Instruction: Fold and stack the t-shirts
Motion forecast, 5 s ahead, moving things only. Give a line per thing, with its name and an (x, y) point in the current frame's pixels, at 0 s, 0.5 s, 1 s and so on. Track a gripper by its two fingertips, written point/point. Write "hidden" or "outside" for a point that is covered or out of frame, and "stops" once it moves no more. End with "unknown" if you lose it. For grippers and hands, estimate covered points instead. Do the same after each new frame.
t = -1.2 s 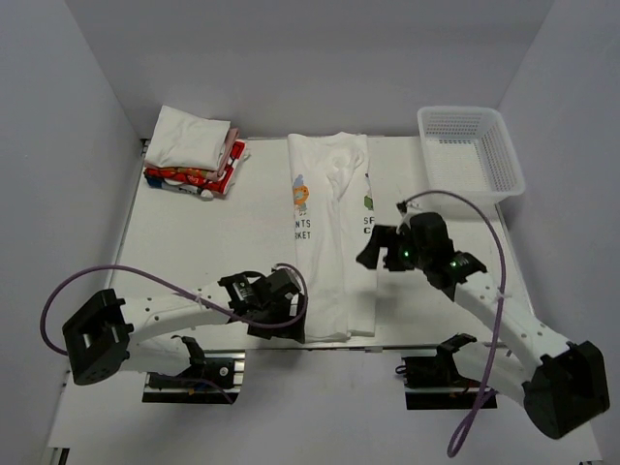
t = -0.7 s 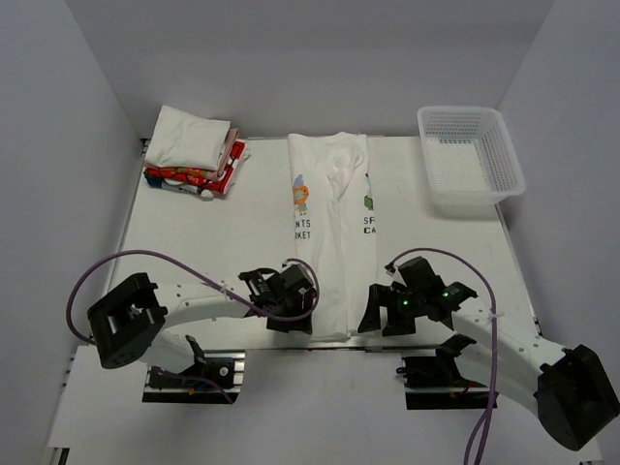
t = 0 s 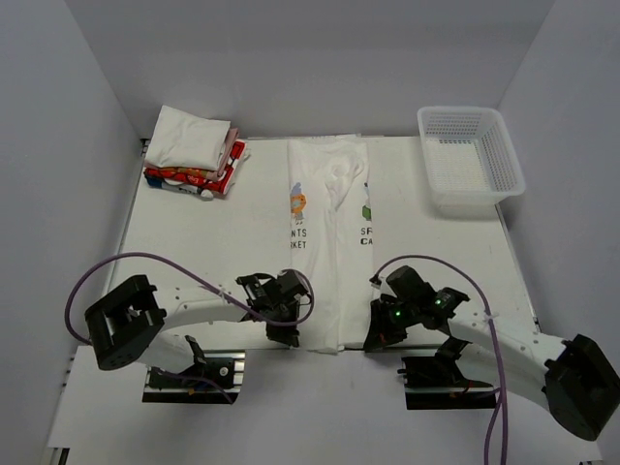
white cartoon-print t-shirt: (330, 243) (330, 235) (330, 212) (330, 204) (330, 201) (330, 201) (330, 201) (330, 201) (330, 201) (329, 208) (328, 233)
robot's left gripper: (297, 345)/(297, 345) (308, 299)/(308, 299) (304, 235)/(304, 235) (302, 208)/(302, 208) (290, 202)/(315, 197) (255, 207)/(286, 198) (240, 217)/(272, 207) (267, 248)/(298, 243) (281, 258)/(298, 256) (291, 263)/(291, 263) (296, 227)/(296, 227)
robot's right gripper: (365, 347)/(365, 347) (354, 302)/(354, 302) (358, 234)/(358, 234) (358, 206)/(358, 206) (345, 195)/(370, 197) (330, 211)/(355, 210) (307, 163)/(331, 162) (354, 215)/(381, 217) (358, 252)/(378, 257) (366, 260)/(366, 260) (378, 232)/(378, 232)

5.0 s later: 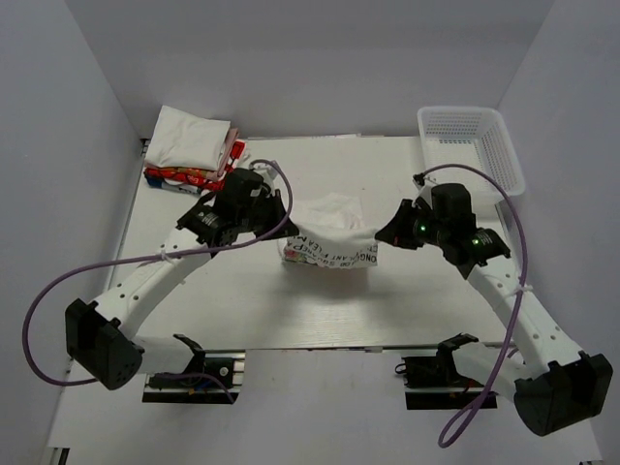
white cartoon-print t-shirt: (328, 233) (325, 218) (321, 215) (321, 215) (321, 215) (298, 202) (252, 179) (218, 147) (206, 139) (201, 143) (199, 144)
robot's left gripper: (297, 231)/(297, 231) (288, 187)/(288, 187) (276, 197)/(283, 194) (261, 222)/(288, 211) (277, 222)/(299, 214) (286, 204)/(286, 204) (242, 154)/(242, 154) (193, 101)/(193, 101) (171, 119)/(171, 119) (137, 123)/(168, 126) (134, 121)/(165, 114)
robot's right gripper: (378, 235)/(378, 235) (366, 180)/(366, 180) (349, 180)/(349, 180) (346, 178)/(368, 188) (350, 202)/(371, 208) (360, 187)/(383, 191) (363, 192)/(387, 196) (361, 199)/(384, 203) (356, 188)/(379, 192) (354, 180)/(378, 186) (355, 190)/(379, 194)

